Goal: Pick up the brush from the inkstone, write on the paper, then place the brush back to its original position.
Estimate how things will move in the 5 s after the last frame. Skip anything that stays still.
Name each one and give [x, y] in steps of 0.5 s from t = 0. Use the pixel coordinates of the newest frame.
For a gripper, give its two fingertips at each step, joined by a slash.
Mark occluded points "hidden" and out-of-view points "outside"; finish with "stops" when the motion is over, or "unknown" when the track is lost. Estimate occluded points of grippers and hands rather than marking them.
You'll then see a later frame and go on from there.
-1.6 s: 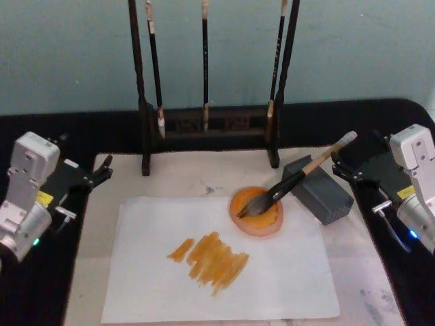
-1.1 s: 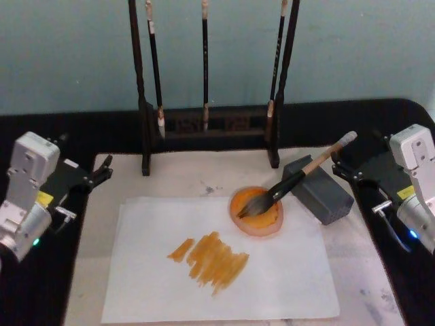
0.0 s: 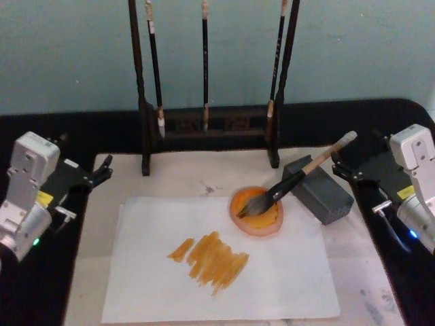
robot's right gripper: [333, 151]/[373, 129] [333, 151]/[373, 129] [332, 150]/[372, 127] [349, 143]/[385, 142] [362, 140]/[377, 161] [334, 134]/[346, 156] [329, 126]/[340, 148] [326, 125]/[339, 147] [327, 125]/[338, 146] [329, 130]/[335, 141] [332, 135]/[334, 139]

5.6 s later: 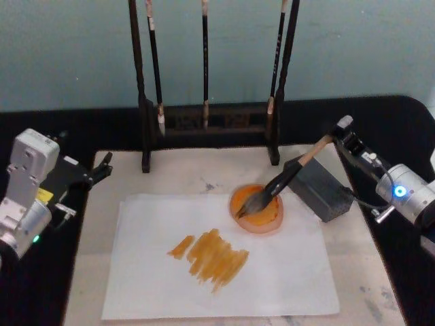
large calligraphy brush with wooden handle: [291, 171] [279, 168] [268, 164] [256, 182] [250, 188] [251, 192] [254, 196] [258, 200] [248, 202] [233, 213] [236, 214]
robot's right gripper: [327, 126]/[329, 130] [315, 95]/[318, 97] [277, 98]/[283, 96] [245, 128]/[251, 122] [234, 131]/[240, 125] [222, 147]/[228, 140] [217, 166]/[223, 159] [239, 152]/[245, 145] [233, 149]/[239, 142] [211, 163]/[217, 156] [222, 165]/[227, 159]

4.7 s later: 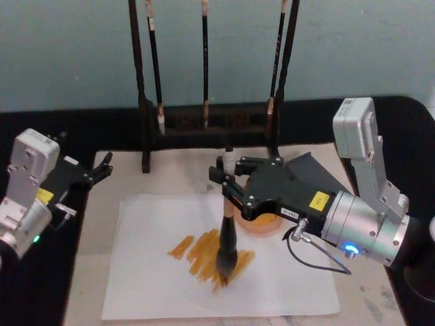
large calligraphy brush with wooden handle: [228, 220] [241, 211] [254, 202] [253, 200] [246, 192] [245, 190] [245, 191] [248, 188] [256, 182] [271, 147] [287, 146]
robot's right gripper: [211, 168]/[216, 161] [228, 162]/[234, 155] [242, 152]/[248, 146] [239, 149]/[245, 143] [231, 138]/[237, 131] [230, 138]/[236, 131] [230, 138]/[236, 131] [230, 138]/[236, 131] [246, 129]/[252, 123] [286, 84]/[291, 81] [320, 86]/[323, 88]

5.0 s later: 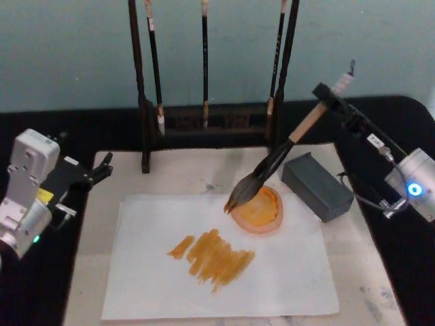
large calligraphy brush with wooden handle: [287, 146] [298, 157] [304, 165] [301, 169] [295, 172] [291, 175] stops
robot's right gripper: [320, 86]/[323, 88] [335, 102]/[338, 104] [343, 114]/[345, 117] [338, 123]/[340, 126] [332, 128]/[333, 131] [329, 130]/[330, 134] [328, 131]/[330, 135] [326, 127]/[330, 136] [324, 122]/[333, 141] [324, 122]/[334, 143] [340, 138]/[356, 160]

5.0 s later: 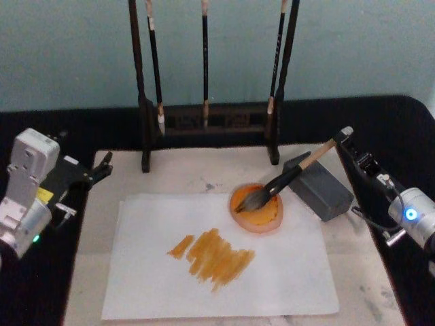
robot's right gripper: [340, 138]/[356, 160] [315, 138]/[352, 136] [299, 167]/[340, 151] [305, 165]/[347, 149] stops

